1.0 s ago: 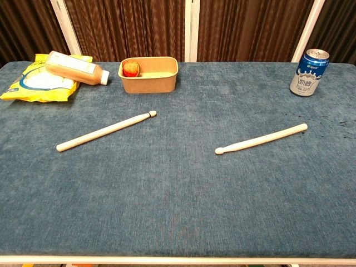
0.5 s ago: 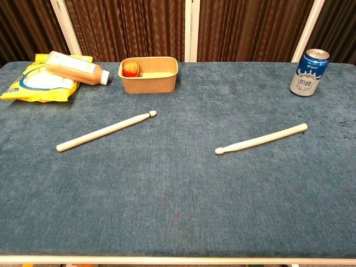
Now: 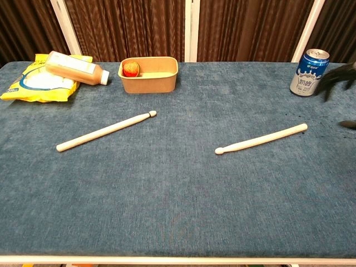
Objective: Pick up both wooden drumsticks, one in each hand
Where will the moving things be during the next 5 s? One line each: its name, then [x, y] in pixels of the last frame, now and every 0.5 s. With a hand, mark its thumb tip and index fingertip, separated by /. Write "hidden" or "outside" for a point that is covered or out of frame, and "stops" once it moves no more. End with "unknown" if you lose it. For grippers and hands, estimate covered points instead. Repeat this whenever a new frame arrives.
wooden drumstick: [261, 140] [261, 140] [261, 140] [261, 140] [260, 140] [261, 135] [265, 123] [298, 75] [322, 62] [326, 67] [326, 71]
left robot hand: outside outside outside outside outside outside outside [1, 107]/[13, 71] [58, 130]/[66, 105] [84, 143]/[86, 125] [88, 144]/[87, 132]
right robot hand: [340, 123]/[316, 93] [295, 136]/[280, 118] [290, 138]/[281, 126] [288, 138]/[283, 130] [287, 138]/[282, 130] [287, 134]/[282, 126] [291, 125]/[286, 117] [327, 85]/[323, 73] [350, 75]/[349, 62] [353, 79]/[351, 66] [352, 83]/[349, 70]

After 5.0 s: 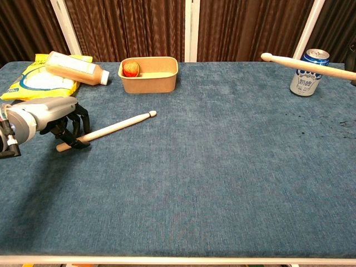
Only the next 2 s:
wooden drumstick: [326, 71] [325, 72] [327, 72] [333, 75] [275, 77]
wooden drumstick: [106, 131] [106, 130] [106, 130] [107, 121] [126, 67]
left robot hand: [88, 144]/[87, 132] [88, 140]/[86, 133] [87, 141]/[87, 133] [85, 136]/[88, 126] [102, 92]/[100, 83]
right robot hand: [352, 83]/[349, 70] [351, 84]/[348, 71] [353, 84]/[350, 71] [355, 89]/[355, 76] [303, 112]/[302, 97]

